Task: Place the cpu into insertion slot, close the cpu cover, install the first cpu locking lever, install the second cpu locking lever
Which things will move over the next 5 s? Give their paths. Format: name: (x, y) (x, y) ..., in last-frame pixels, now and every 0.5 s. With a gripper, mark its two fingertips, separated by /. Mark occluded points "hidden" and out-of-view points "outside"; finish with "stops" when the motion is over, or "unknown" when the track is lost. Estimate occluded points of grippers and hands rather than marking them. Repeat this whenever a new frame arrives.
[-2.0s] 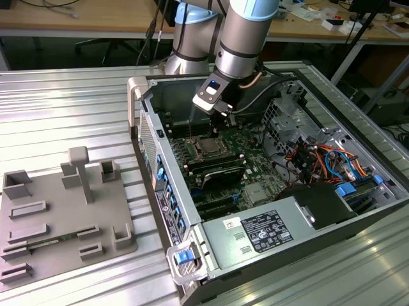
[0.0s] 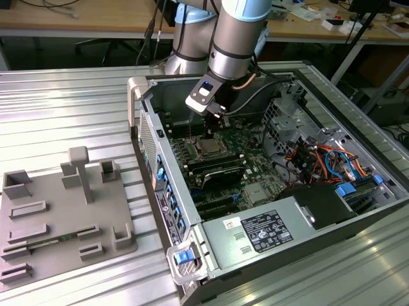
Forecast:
gripper: (208, 138)/(208, 137) (205, 140)/(205, 139) (203, 142)/(203, 141) (201, 144)/(201, 144) (199, 146)/(199, 146) (198, 146)/(198, 146) (199, 146)/(199, 146) (200, 144)/(200, 144) (201, 144)/(201, 144) (204, 143)/(204, 143) (207, 143)/(207, 143)

